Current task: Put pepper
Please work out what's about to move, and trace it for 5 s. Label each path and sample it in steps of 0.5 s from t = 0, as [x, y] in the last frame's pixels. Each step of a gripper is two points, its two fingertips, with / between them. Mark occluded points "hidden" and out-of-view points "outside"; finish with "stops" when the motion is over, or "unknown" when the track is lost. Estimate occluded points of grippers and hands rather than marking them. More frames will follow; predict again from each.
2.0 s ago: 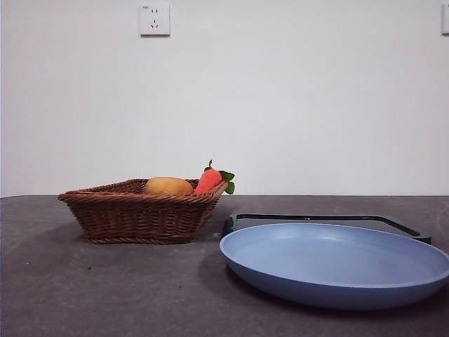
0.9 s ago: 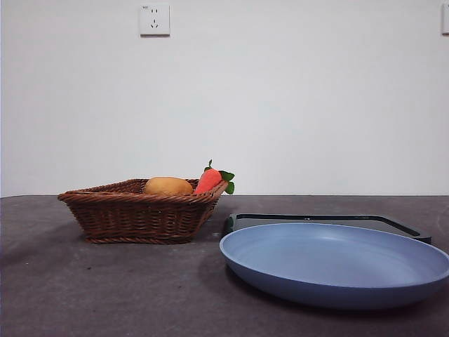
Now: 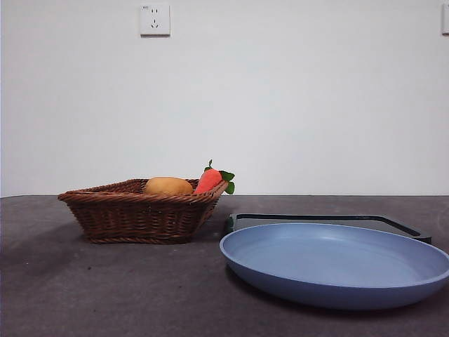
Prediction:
blue plate: [335, 265] [335, 265] [335, 265] [335, 265] [340, 187] [370, 86] [370, 83] [370, 83] [370, 83] [367, 91] [327, 159]
green pepper: hidden hidden hidden hidden hidden hidden hidden hidden hidden [159, 161] [232, 82]
left gripper: outside outside outside outside [6, 86]/[51, 55] [109, 153]/[152, 144] [121, 203]/[163, 197] [128, 217]/[155, 212] [133, 217]/[149, 213] [144, 167]/[162, 164] [210, 90]/[239, 87]
right gripper: outside [428, 117]/[448, 130] [393, 219]/[427, 231] [402, 255]/[410, 257] [409, 173]/[416, 176] [448, 73]/[448, 76] [448, 70]/[448, 74] [448, 69]/[448, 73] [448, 69]/[448, 73] [443, 80]/[448, 83] [397, 157]/[403, 159]

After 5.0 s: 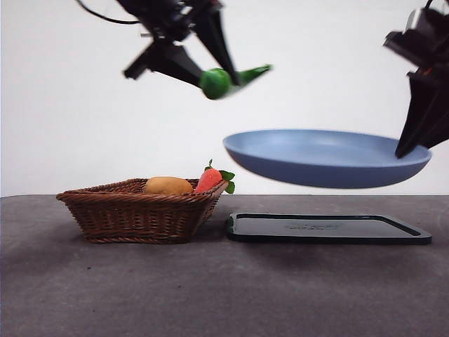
blue plate: [328, 159] [309, 161] [305, 163] [333, 166] [325, 205] [321, 216] stops
green pepper: [231, 80] [265, 130] [276, 149] [310, 156] [311, 198] [309, 209] stops
left gripper: [209, 88]/[238, 85] [240, 136]/[269, 138] [252, 136]/[286, 125] [234, 12]/[270, 0] outside outside outside outside outside outside outside
right gripper: [398, 157]/[404, 159] [382, 160]/[387, 162] [379, 162]/[385, 164] [403, 165]/[409, 167] [381, 204]/[388, 206] [374, 200]/[393, 209] [392, 105]/[421, 116] outside outside outside outside

